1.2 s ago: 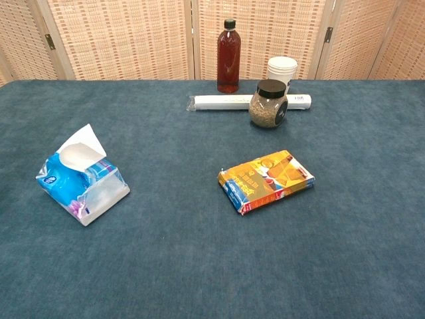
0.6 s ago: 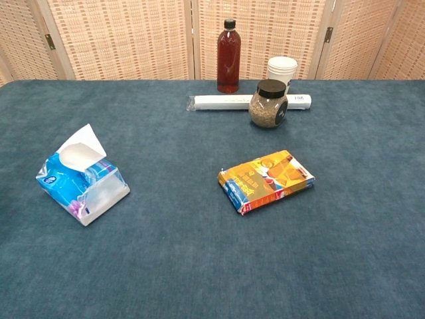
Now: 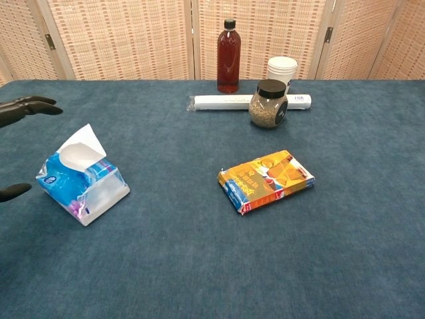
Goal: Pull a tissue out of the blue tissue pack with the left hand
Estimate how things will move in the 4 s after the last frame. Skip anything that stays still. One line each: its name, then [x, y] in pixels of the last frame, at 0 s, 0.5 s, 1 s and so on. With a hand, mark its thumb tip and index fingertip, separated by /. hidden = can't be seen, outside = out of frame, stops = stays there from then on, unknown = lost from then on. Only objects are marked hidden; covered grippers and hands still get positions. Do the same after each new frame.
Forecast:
white tissue: [82, 150] [82, 150] [82, 150] [82, 150] [74, 152] [70, 142] [54, 121] [28, 98] hidden
left robot hand: [31, 186]/[62, 111] [70, 181]/[99, 136] [82, 178]/[107, 146] [78, 167]/[99, 147] [69, 160]/[80, 149] [62, 142]/[69, 132] [40, 98]/[49, 80] [7, 43]/[17, 15] outside

